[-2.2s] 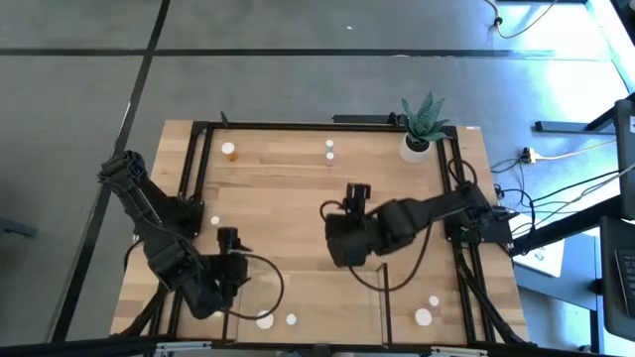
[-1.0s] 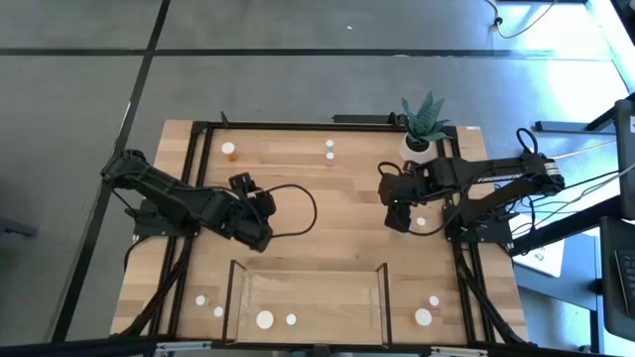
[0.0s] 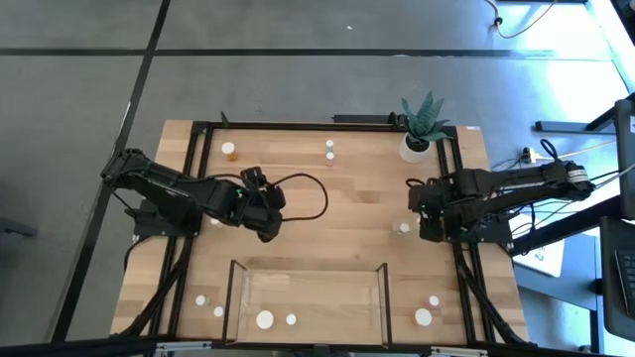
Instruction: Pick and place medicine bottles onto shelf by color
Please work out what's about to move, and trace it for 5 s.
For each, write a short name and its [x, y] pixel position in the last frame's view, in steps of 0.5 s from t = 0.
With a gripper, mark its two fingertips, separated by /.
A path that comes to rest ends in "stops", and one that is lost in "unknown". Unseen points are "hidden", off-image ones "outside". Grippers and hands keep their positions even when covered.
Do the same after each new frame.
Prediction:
robot's left gripper: [273, 186]/[279, 208] [273, 187]/[279, 209] [284, 192]/[287, 215] stops

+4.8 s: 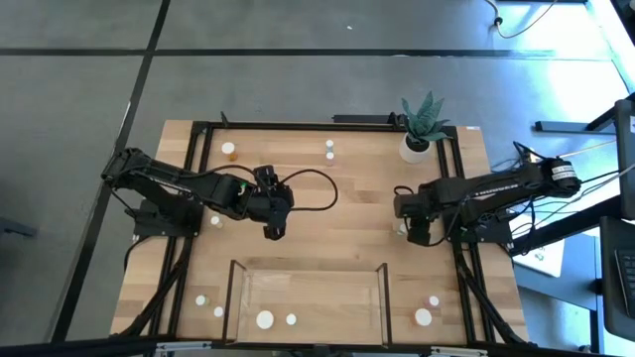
robot's left gripper: [285, 187]/[290, 210] [285, 187]/[290, 210] [285, 187]/[289, 210] [286, 203]/[285, 227] [284, 245]/[279, 270] [284, 274]/[275, 300] stops
robot's right gripper: [414, 224]/[416, 217] [406, 200]/[409, 193] [382, 201]/[384, 193] [357, 230]/[357, 221] [344, 275]/[343, 266] [334, 300]/[333, 290] [334, 311]/[334, 302] [349, 314]/[351, 305] [353, 315]/[355, 306] [358, 322]/[360, 313] [360, 324]/[361, 315]

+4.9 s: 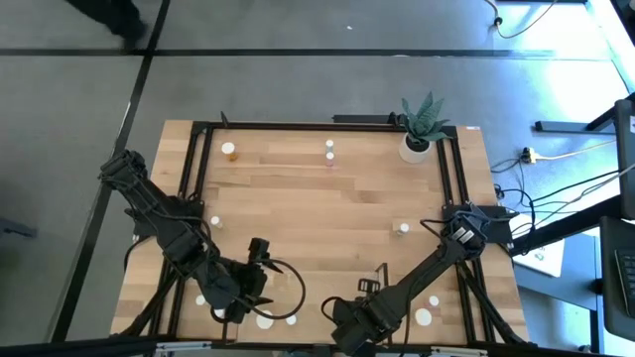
robot's left gripper: [281, 274]/[273, 300] [281, 274]/[273, 300] [281, 273]/[273, 300] [280, 272]/[271, 299] [279, 271]/[271, 298] [272, 269]/[264, 295] [253, 247]/[253, 272] [233, 231]/[238, 255] [225, 192]/[236, 211] [231, 165]/[246, 180] [262, 144]/[277, 157]
robot's right gripper: [360, 324]/[361, 315] [359, 326]/[361, 314] [358, 328]/[360, 314] [357, 327]/[359, 312] [356, 326]/[358, 310] [341, 300]/[344, 283] [341, 268]/[344, 252] [343, 243]/[347, 225] [365, 202]/[372, 186] [380, 191]/[389, 177] [381, 183]/[388, 169]

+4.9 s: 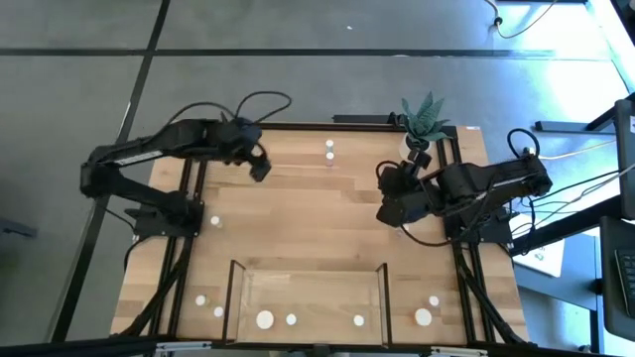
robot's left gripper: [256, 148]/[270, 162] [300, 136]/[313, 144] [316, 145]/[326, 159] [324, 161]/[328, 179] [321, 162]/[325, 181] [322, 164]/[325, 183] [323, 166]/[325, 185] [324, 171]/[326, 191] stops
robot's right gripper: [381, 186]/[388, 172] [385, 174]/[392, 160] [393, 175]/[399, 160] [408, 210]/[413, 197] [411, 228]/[415, 216] [404, 230]/[407, 217] [402, 231]/[406, 216] [406, 234]/[409, 218] [402, 236]/[404, 220] [401, 236]/[404, 221] [402, 231]/[403, 224]

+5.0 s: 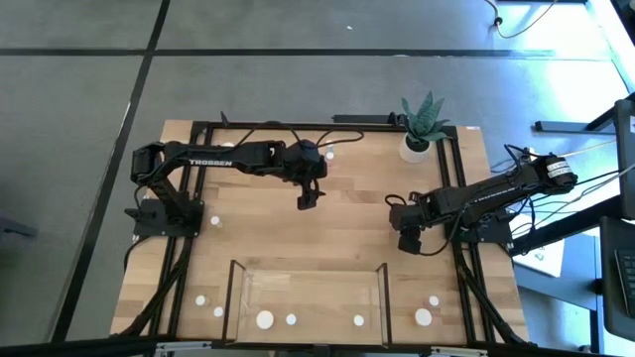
robot's left gripper: [324, 174]/[325, 194] [319, 181]/[319, 201] [313, 184]/[313, 204] [304, 185]/[305, 207] [297, 188]/[299, 210] [296, 188]/[298, 210] [295, 188]/[297, 210] [295, 187]/[298, 208] [295, 187]/[298, 208] [294, 186]/[297, 208] [305, 192]/[305, 212]
robot's right gripper: [402, 231]/[403, 224] [392, 227]/[393, 221] [379, 204]/[382, 198] [351, 203]/[353, 196] [338, 212]/[340, 205] [337, 213]/[338, 206] [333, 216]/[334, 209] [331, 217]/[333, 208] [333, 216]/[335, 206] [339, 211]/[341, 201] [363, 190]/[367, 178]

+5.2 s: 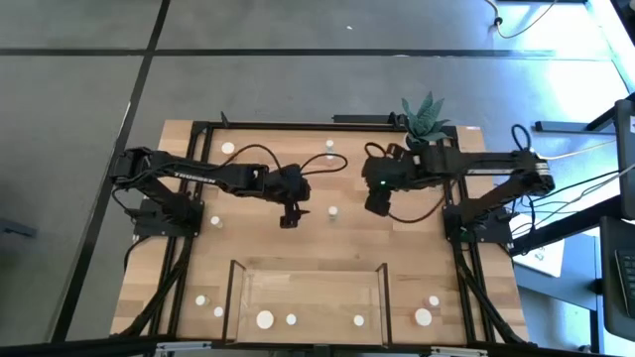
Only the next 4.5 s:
robot's left gripper: [311, 192]/[310, 212] [324, 201]/[321, 220] [326, 196]/[325, 216] [332, 203]/[332, 222] [334, 201]/[334, 220] [334, 202]/[334, 222] [333, 204]/[333, 223] [336, 204]/[336, 223] [335, 207]/[336, 221] [335, 208]/[336, 218]

